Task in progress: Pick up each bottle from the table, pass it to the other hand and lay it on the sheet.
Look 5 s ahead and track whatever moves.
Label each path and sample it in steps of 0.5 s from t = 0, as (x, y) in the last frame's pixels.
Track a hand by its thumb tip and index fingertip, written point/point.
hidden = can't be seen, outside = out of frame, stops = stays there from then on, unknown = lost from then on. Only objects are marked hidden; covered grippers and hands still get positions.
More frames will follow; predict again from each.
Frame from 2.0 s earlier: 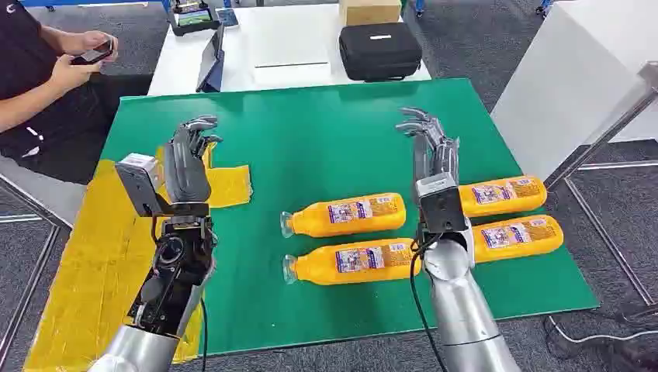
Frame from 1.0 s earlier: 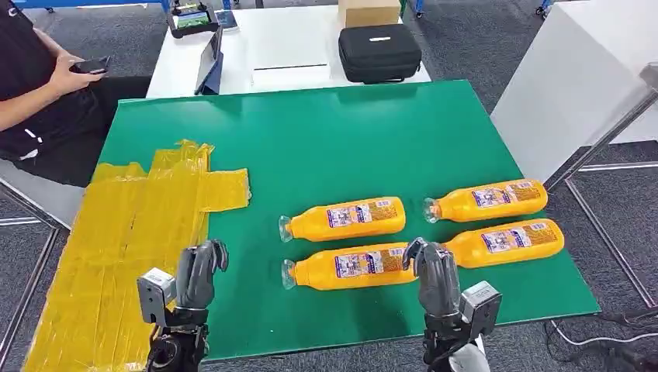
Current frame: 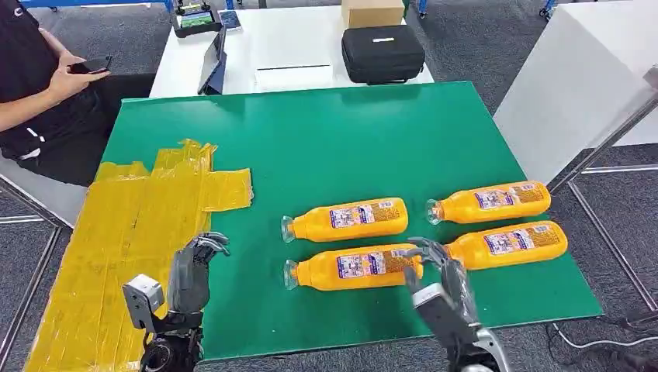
black smartphone: (89, 66) (86, 66) (87, 65) (83, 38) (86, 30) (88, 16) (88, 13) (86, 16) (84, 20) (84, 22) (83, 13)
left robot hand: (188, 250)/(226, 239) (175, 257)/(202, 209) (169, 261)/(196, 212) (174, 258)/(204, 211) (181, 255)/(211, 208) (191, 250)/(221, 204) stops
right robot hand: (408, 268)/(401, 253) (483, 311)/(522, 252) (545, 322)/(584, 261) outside outside outside (578, 234)/(607, 188) (560, 233)/(582, 188) (541, 232)/(557, 188) (535, 234)/(549, 193) (506, 252)/(510, 217)
human hand on the left: (85, 60)/(110, 73) (81, 62)/(106, 73) (79, 63)/(107, 69) (76, 37)/(95, 42) (76, 31)/(95, 35) (77, 18)/(97, 22) (79, 13)/(97, 19) (75, 16)/(95, 23) (72, 18)/(94, 28) (73, 23)/(95, 28) (67, 18)/(92, 22)
human hand on the right: (81, 59)/(90, 66) (78, 60)/(88, 67) (76, 60)/(87, 66) (71, 36)/(82, 43) (71, 36)/(82, 43) outside outside outside outside outside outside

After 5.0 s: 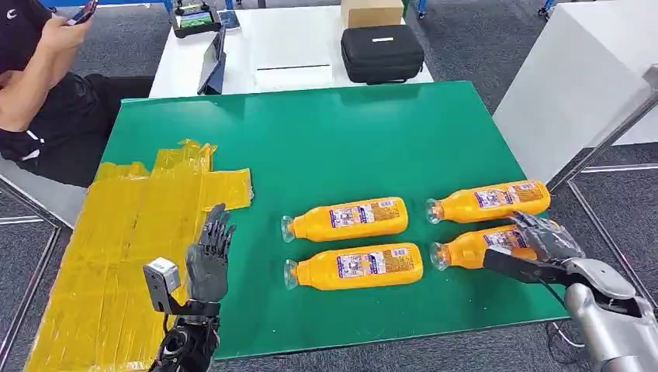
orange bottle: (500, 245) (496, 247) (494, 245) (495, 233) (502, 205) (488, 182) (391, 177) (293, 172) (234, 178) (234, 198) (241, 200)
black smartphone: (83, 13) (87, 18) (90, 26) (91, 29) (87, 25) (84, 21) stops
left robot hand: (192, 247)/(223, 204) (197, 241)/(227, 200) (200, 238)/(230, 199) (198, 237)/(226, 197) (187, 235)/(209, 194) (182, 231)/(195, 190) (199, 220)/(189, 182) (215, 209)/(183, 175) (226, 199)/(181, 166) (227, 191)/(185, 154) (233, 183)/(204, 148)
right robot hand: (506, 252)/(510, 217) (504, 259)/(503, 216) (504, 259)/(504, 223) (502, 249)/(509, 215) (499, 228)/(518, 184) (479, 210)/(506, 158) (394, 206)/(412, 156) (310, 203)/(318, 154) (257, 207)/(258, 163) (253, 222)/(250, 187) (255, 223)/(256, 189)
human hand on the left: (67, 18)/(92, 22) (72, 25)/(92, 28) (79, 30)/(97, 33) (83, 31)/(99, 35) (78, 29)/(95, 31) (75, 27)/(91, 28) (73, 26)/(91, 28) (72, 25)/(90, 28) (70, 25)/(90, 28) stops

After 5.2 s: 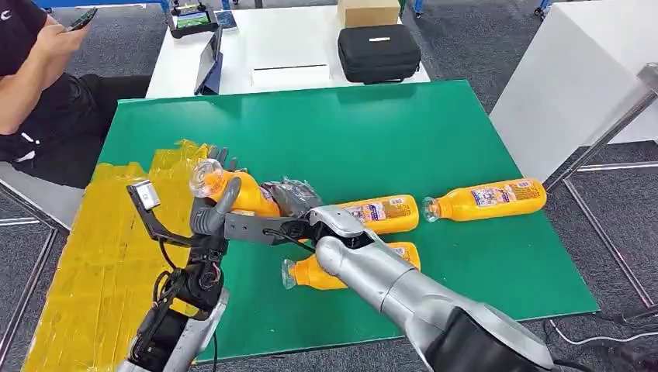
orange bottle: (245, 196) (245, 189) (248, 190) (250, 189) (249, 190) (236, 193) (209, 194) (177, 191) (155, 195) (173, 224) (185, 232)
left robot hand: (236, 179)/(216, 147) (246, 172)/(220, 139) (254, 169)/(224, 133) (256, 168)/(247, 153) (257, 168)/(247, 161) (244, 171)/(229, 163) (224, 172)/(202, 163) (205, 171)/(176, 162) (196, 179)/(167, 166) (224, 221)/(221, 191) (236, 247)/(242, 215)
right robot hand: (257, 220)/(262, 185) (262, 214)/(268, 180) (264, 216)/(270, 180) (265, 216)/(271, 180) (265, 216)/(270, 178) (251, 222)/(251, 171) (244, 227)/(242, 168) (248, 227)/(247, 171) (264, 222)/(264, 168) (325, 191)/(331, 137) (357, 202)/(367, 146)

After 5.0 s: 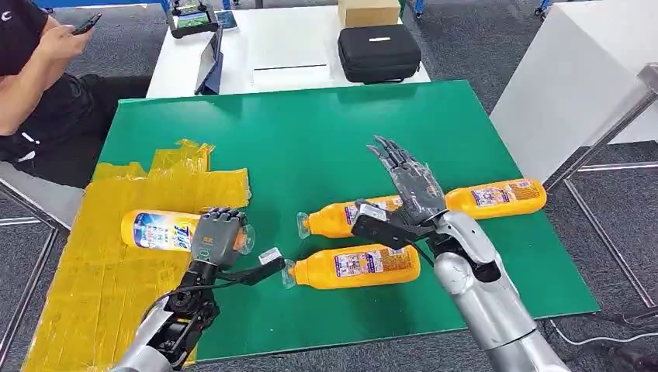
orange bottle: (185, 232) (189, 227) (192, 221) (195, 217) (195, 217) (184, 204) (129, 138) (143, 94) (168, 77) stops
orange bottle: (355, 266) (356, 264) (358, 262) (360, 262) (364, 267) (368, 271) (369, 273) (363, 273) (369, 200) (337, 126) (282, 125)
black smartphone: (85, 25) (104, 34) (123, 43) (141, 53) (158, 69) (171, 81) stops
left robot hand: (236, 247)/(242, 215) (221, 232)/(215, 197) (206, 217)/(189, 179) (192, 205)/(166, 165) (185, 206)/(159, 166) (179, 205)/(152, 165) (173, 199)/(147, 160) (169, 195)/(160, 163) (180, 200)/(189, 165) (225, 192)/(215, 151) (251, 181)/(218, 142)
right robot hand: (357, 202)/(367, 146) (361, 240)/(361, 182) (365, 277)/(355, 219) (370, 306)/(353, 248) (379, 306)/(367, 248) (386, 305)/(378, 249) (389, 301)/(382, 252) (389, 298)/(378, 253) (381, 240)/(390, 189) (348, 176)/(363, 126) (303, 170)/(312, 125)
human hand on the left: (73, 28)/(93, 32) (98, 35)/(112, 43) (124, 43)/(132, 55) (146, 63)/(147, 78) (156, 131)/(142, 150) (158, 179)/(138, 201) (124, 150)/(133, 168) (146, 120)/(164, 137) (124, 120)/(139, 121) outside outside
human hand on the right: outside outside outside (56, 88)/(66, 93) (79, 89)/(89, 94) (97, 90)/(107, 95) stops

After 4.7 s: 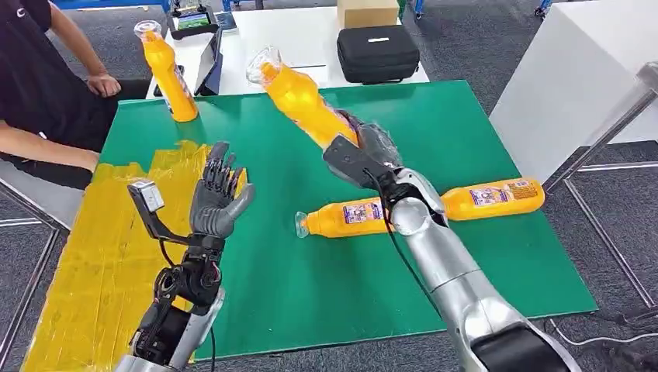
orange bottle: (311, 109) (263, 136) (230, 162) (212, 181) (203, 192) (202, 194) (180, 191) (130, 184) (158, 203) (197, 229) (207, 221)
left robot hand: (251, 185)/(223, 143) (252, 179)/(214, 141) (240, 178)/(208, 143) (226, 178)/(205, 149) (219, 181)/(199, 158) (217, 181)/(195, 160) (200, 177)/(170, 157) (169, 175)/(114, 145) (190, 215)/(173, 166) (222, 238)/(226, 199) (235, 232)/(230, 193)
right robot hand: (329, 159)/(338, 112) (286, 178)/(294, 133) (263, 198)/(262, 148) (254, 216)/(244, 159) (246, 229)/(236, 174) (245, 231)/(234, 178) (238, 233)/(231, 177) (255, 236)/(262, 172) (346, 204)/(361, 147) (401, 252)/(407, 193) (413, 235)/(421, 181)

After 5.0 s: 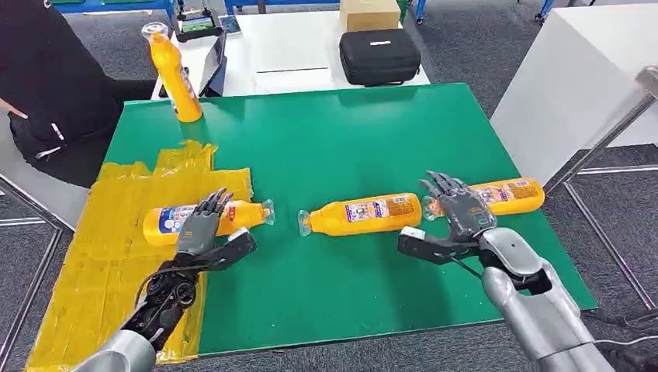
orange bottle: (207, 221) (205, 223) (205, 223) (205, 223) (205, 223) (145, 149) (137, 109) (161, 103) stops
orange bottle: (361, 216) (361, 216) (361, 216) (361, 216) (361, 216) (361, 216) (361, 216) (356, 217) (351, 222) (345, 220) (348, 198)
left robot hand: (235, 232)/(230, 193) (232, 227)/(213, 189) (203, 207)/(183, 168) (187, 196)/(169, 156) (192, 193)/(173, 153) (197, 191)/(181, 151) (200, 190)/(185, 150) (209, 185)/(196, 145) (213, 184)/(200, 144) (208, 178)/(202, 150) (211, 182)/(203, 159)
right robot hand: (413, 235)/(421, 181) (419, 221)/(424, 170) (412, 224)/(418, 177) (405, 227)/(411, 185) (396, 229)/(399, 185) (387, 226)/(388, 183) (382, 230)/(385, 191) (378, 232)/(378, 193) (375, 235)/(376, 200) (372, 237)/(373, 202) (375, 223)/(380, 185)
human hand on the left: outside outside outside (49, 127)/(56, 140) (168, 190)/(149, 226) (115, 154)/(120, 183) (141, 139)/(156, 156) (152, 117)/(166, 150) (106, 144)/(103, 162) outside outside

